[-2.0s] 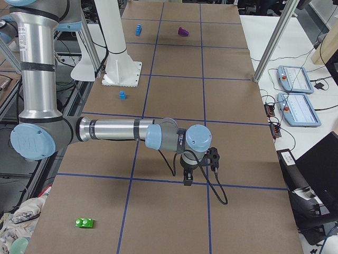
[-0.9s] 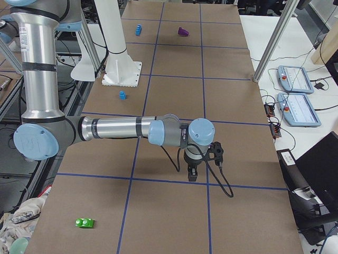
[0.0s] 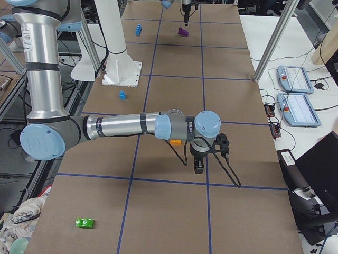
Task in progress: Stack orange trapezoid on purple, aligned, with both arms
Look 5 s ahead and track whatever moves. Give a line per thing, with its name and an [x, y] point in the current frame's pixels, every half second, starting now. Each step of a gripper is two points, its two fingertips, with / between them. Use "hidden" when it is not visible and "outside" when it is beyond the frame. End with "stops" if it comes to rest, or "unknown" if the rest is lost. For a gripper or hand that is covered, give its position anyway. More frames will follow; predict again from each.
purple trapezoid block: [183, 32] [183, 32] [183, 32] [184, 33] [190, 36] [192, 49] [193, 62] [194, 73] stops
robot's left gripper: [188, 22]/[186, 27] [184, 29]/[182, 34] [183, 32]/[182, 35] [183, 33]/[182, 35] [190, 37]/[189, 39] [197, 53]/[196, 55] [196, 67]/[195, 69] [195, 72]/[193, 75] [194, 73]/[193, 76] [200, 67]/[196, 74] [207, 50]/[205, 57]
robot's right gripper: [195, 151]/[196, 170] [195, 150]/[197, 169] [195, 149]/[197, 168] [197, 148]/[198, 166] [197, 147]/[199, 166] [197, 147]/[198, 166] [196, 148]/[198, 166] [196, 147]/[198, 166] [196, 147]/[198, 166] [199, 140]/[201, 158] [197, 129]/[198, 144]

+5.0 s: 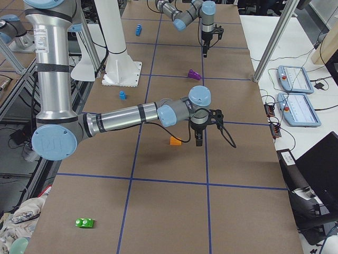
orange trapezoid block: [175, 141] [175, 141] [175, 141] [175, 141] [180, 131] [188, 115] [192, 95] [193, 71] stops
robot's left gripper: [207, 50]/[205, 57] [209, 36]/[206, 43] [209, 32]/[206, 40] [209, 32]/[206, 40] [209, 32]/[206, 40] [210, 29]/[206, 37] [211, 22]/[206, 29] [211, 16]/[206, 23] stops
robot's right gripper: [197, 129]/[198, 144] [184, 129]/[185, 144] [177, 131]/[177, 144] [174, 134]/[175, 147] [175, 138]/[175, 142] [184, 119]/[184, 124] [193, 83]/[192, 86] [192, 67]/[191, 70] stops

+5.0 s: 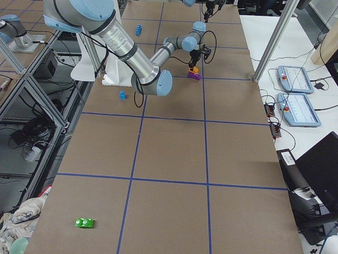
robot's left gripper: [210, 16]/[206, 23] [210, 16]/[206, 23] [210, 17]/[206, 24] [210, 17]/[206, 24] [210, 17]/[206, 24] [210, 17]/[206, 24] [209, 11]/[205, 17] outside/[201, 4] outside stops
robot's right gripper: [193, 69]/[191, 71] [193, 68]/[191, 71] [193, 69]/[191, 72] [192, 70]/[191, 72] [193, 70]/[191, 73] [197, 62]/[192, 70] [206, 63]/[203, 73] [210, 96]/[210, 108] [212, 128]/[213, 142] [211, 139]/[212, 156] [200, 154]/[202, 172]

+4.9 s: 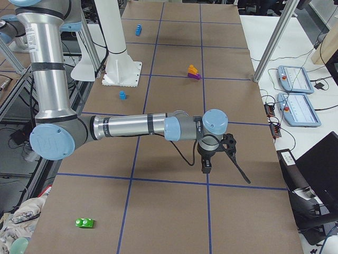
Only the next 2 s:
robot's right gripper: [202, 151]/[204, 169] [196, 158]/[198, 176] stops

